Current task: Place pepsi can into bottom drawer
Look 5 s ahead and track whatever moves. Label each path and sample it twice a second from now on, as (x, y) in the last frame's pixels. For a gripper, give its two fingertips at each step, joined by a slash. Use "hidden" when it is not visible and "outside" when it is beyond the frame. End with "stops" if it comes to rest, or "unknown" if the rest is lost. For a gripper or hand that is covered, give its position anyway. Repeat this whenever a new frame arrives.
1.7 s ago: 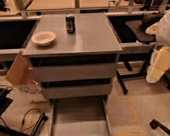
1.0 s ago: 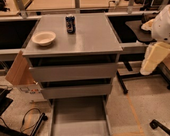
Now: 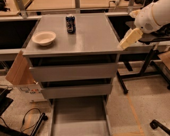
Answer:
robot gripper with yellow fingers: (119, 48)/(130, 14) (112, 41)/(128, 10) (107, 37)/(124, 8) (97, 33)/(115, 7) (83, 29)/(101, 7) (74, 27)/(93, 9) (69, 27)/(88, 10) (64, 27)/(84, 12) (62, 26)/(82, 12) (61, 24)/(81, 12) (60, 23)/(80, 13)

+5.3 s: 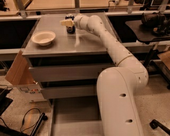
blue pepsi can: (71, 24) (70, 24) (70, 24) (70, 24) (69, 24) (66, 17) (64, 13) (64, 16) (65, 22) (70, 29) (81, 37)
robot gripper with yellow fingers: (61, 23)/(79, 14) (63, 21)/(70, 16) (63, 21)/(69, 17) (63, 21)/(69, 17) (62, 21)/(68, 17) (59, 14)/(64, 10) (57, 10)/(63, 6) (56, 13)/(62, 8) (57, 20)/(63, 12) (62, 28)/(68, 18) (73, 37)/(79, 25)

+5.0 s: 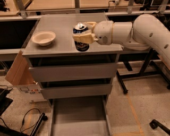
blue pepsi can: (81, 37) (82, 42) (86, 55) (87, 63) (88, 70) (87, 79) (83, 90) (82, 96) (80, 100) (77, 103) (73, 110)
robot gripper with yellow fingers: (73, 37)/(79, 25) (75, 42)/(80, 30) (79, 56)/(84, 44) (80, 64)/(85, 52) (81, 73)/(85, 60) (81, 82)/(84, 69) (78, 93)/(81, 80) (76, 99)/(79, 88) (75, 103)/(77, 91) (72, 106)/(75, 95) (69, 113)/(71, 102)

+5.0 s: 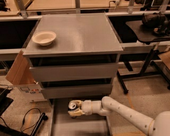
blue pepsi can: (73, 110) (71, 115) (70, 116) (71, 116) (73, 117) (76, 117) (77, 118) (76, 118) (76, 119) (76, 121) (75, 121)
robot gripper with yellow fingers: (69, 113)/(71, 102) (67, 118)/(69, 107) (66, 120)/(68, 109) (67, 120)/(69, 109) (70, 120)/(71, 110) (72, 120)/(73, 110) (73, 120)/(75, 111) (73, 121)/(74, 111) (73, 123)/(75, 110) (75, 127)/(76, 108) (77, 128)/(78, 106)

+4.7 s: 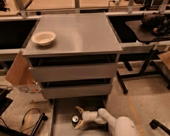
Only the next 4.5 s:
robot gripper with yellow fingers: (75, 129)/(76, 107) (78, 127)/(80, 105) (80, 126)/(83, 103) (90, 119)/(97, 95) (93, 117)/(101, 93) (94, 118)/(102, 93) (98, 118)/(107, 92) (102, 119)/(110, 92) (104, 120)/(109, 91) (105, 120)/(106, 90)

